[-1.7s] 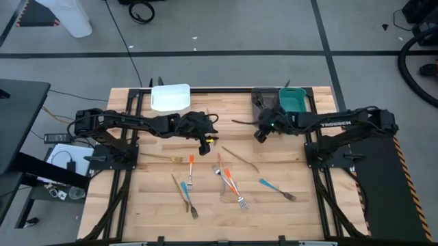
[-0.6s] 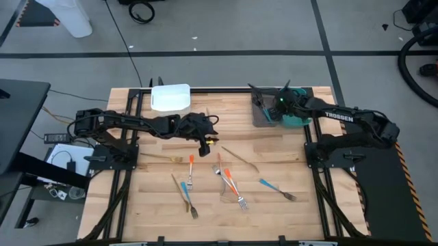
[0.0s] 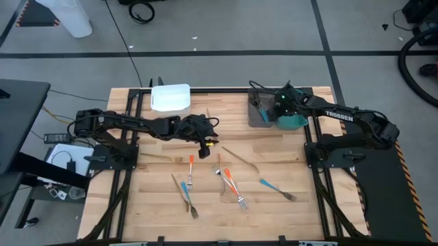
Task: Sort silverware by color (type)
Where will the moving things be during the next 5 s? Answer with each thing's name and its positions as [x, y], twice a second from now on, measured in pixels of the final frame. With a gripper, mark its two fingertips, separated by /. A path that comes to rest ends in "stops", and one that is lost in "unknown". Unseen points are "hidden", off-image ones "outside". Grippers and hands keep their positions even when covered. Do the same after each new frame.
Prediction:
gold fork: [242, 159] [242, 159] [242, 159] [242, 159] [242, 159] [242, 159] [242, 159] [242, 159] [232, 150] [217, 139] [199, 128]
robot's left gripper: [218, 136]/[219, 141] [219, 141]/[219, 147] [221, 146]/[222, 152] [230, 151]/[230, 157] [237, 155]/[236, 161] [237, 150]/[236, 155] [236, 154]/[235, 157] [233, 156]/[233, 157] [229, 149]/[229, 150] [212, 132]/[212, 133] [196, 118]/[196, 119]
robot's right gripper: [274, 110]/[277, 108] [274, 103]/[278, 101] [258, 109]/[261, 107] [253, 127]/[256, 124] [256, 139]/[258, 135] [258, 139]/[260, 136] [258, 139]/[260, 135] [257, 139]/[260, 135] [259, 135]/[262, 132] stops

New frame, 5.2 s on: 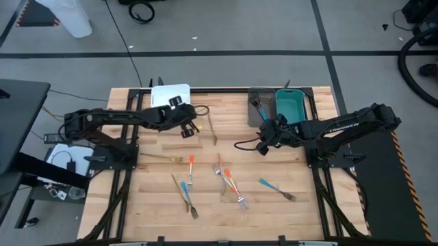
gold fork: [192, 124] hidden hidden hidden hidden hidden [172, 100] stops
robot's left gripper: [190, 113]/[190, 114] [177, 103]/[177, 104] [169, 99]/[169, 100] [164, 100]/[164, 100] [167, 99]/[167, 100] [167, 98]/[167, 100] [167, 97]/[170, 103] [174, 117]/[176, 122] [173, 138]/[174, 143] [171, 150]/[172, 155] [170, 153]/[171, 159]

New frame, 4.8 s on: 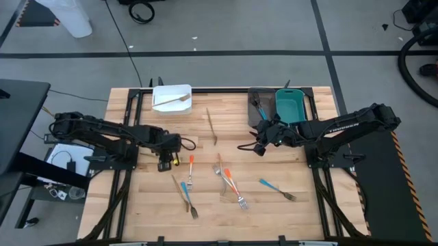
gold fork: [163, 157] [163, 157] [163, 157] [163, 157] [163, 157] [163, 157] [163, 157] [164, 154] [166, 143] [164, 124] [163, 105]
robot's left gripper: [171, 153]/[171, 159] [172, 152]/[173, 158] [167, 152]/[167, 157] [163, 155]/[163, 161] [164, 154]/[164, 160] [166, 157]/[166, 158] [169, 155]/[170, 159] [169, 156]/[169, 157] [171, 135]/[171, 136] [169, 115]/[169, 116] [165, 104]/[166, 105]

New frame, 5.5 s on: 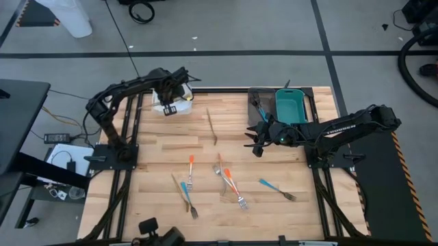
robot's left gripper: [165, 101]/[166, 102] [169, 97]/[169, 98] [173, 96]/[174, 97] [172, 94]/[173, 100] [180, 97]/[181, 103] [189, 108]/[189, 113] [192, 120]/[192, 126] [192, 136]/[191, 143] [194, 151]/[192, 157] [197, 159]/[193, 164] [193, 167]/[187, 170]
robot's right gripper: [245, 134]/[247, 129] [245, 134]/[247, 129] [246, 135]/[247, 130] [245, 135]/[247, 131] [245, 136]/[247, 132] [246, 139]/[248, 135] [246, 142]/[248, 138] stops

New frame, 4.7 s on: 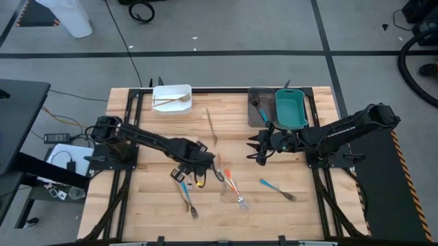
orange-handled fork: [190, 172] hidden hidden hidden hidden hidden [219, 137] [228, 119] [239, 109] [245, 104] [248, 104]
robot's left gripper: [195, 162]/[191, 167] [196, 170]/[191, 172] [195, 173]/[189, 173] [193, 174]/[190, 174] [192, 174]/[191, 174] [203, 159]/[203, 159] [218, 143]/[218, 143] [231, 120]/[232, 121] [243, 107]/[243, 107] [247, 100]/[247, 101] [249, 104]/[249, 104]
robot's right gripper: [247, 144]/[248, 139] [246, 143]/[248, 139] [246, 143]/[247, 139] [246, 143]/[247, 139] [246, 143]/[247, 139] [246, 142]/[248, 138] [249, 133]/[251, 129] [251, 128]/[254, 124] [251, 120]/[254, 116] [252, 112]/[256, 108] [249, 110]/[253, 104]

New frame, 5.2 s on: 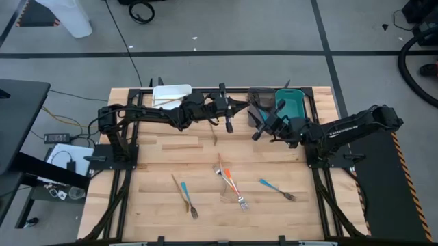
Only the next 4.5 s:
robot's left gripper: [249, 103]/[249, 104] [249, 104]/[250, 105] [250, 107]/[250, 108] [250, 107]/[250, 109] [247, 113]/[248, 119] [237, 126]/[237, 132] [230, 132]/[229, 136] [220, 137]/[220, 140] [211, 139]/[211, 141] [210, 139]/[210, 142]
robot's right gripper: [247, 110]/[252, 104] [247, 107]/[251, 101] [246, 107]/[248, 103] [248, 104]/[248, 104] [255, 100]/[255, 99] [254, 102]/[254, 101] [256, 104]/[256, 104] [265, 102]/[265, 102] [277, 103]/[277, 103] [287, 105]/[288, 105]

